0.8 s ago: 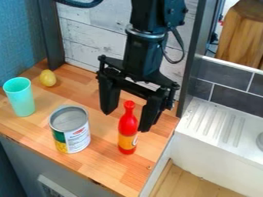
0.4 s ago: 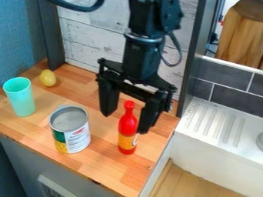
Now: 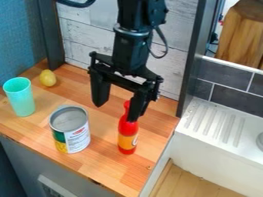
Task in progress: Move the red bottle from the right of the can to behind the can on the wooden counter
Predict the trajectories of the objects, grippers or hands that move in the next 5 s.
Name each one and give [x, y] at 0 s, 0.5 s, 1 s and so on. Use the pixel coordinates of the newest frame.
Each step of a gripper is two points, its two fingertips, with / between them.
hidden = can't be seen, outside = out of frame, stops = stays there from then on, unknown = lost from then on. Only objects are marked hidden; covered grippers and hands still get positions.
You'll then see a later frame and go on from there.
red bottle with orange label: [128, 130] [128, 130] [128, 130] [125, 127] [113, 101] [93, 68] [76, 75] [68, 82] [63, 83] [60, 86] [63, 87]
black robot gripper: [98, 106]/[131, 121] [101, 109]/[131, 123] [106, 113]/[128, 124] [110, 114]/[122, 119] [97, 88]/[109, 93] [79, 54]/[92, 59] [64, 62]/[77, 66] [56, 69]/[69, 71] [50, 70]/[63, 71] [46, 73]/[58, 74] [42, 77]/[62, 78]

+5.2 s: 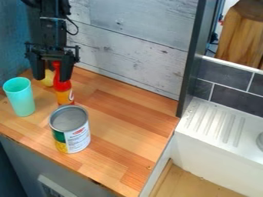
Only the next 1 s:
black robot gripper: [39, 79]/[64, 81] [37, 61]/[68, 65] [40, 69]/[71, 80]

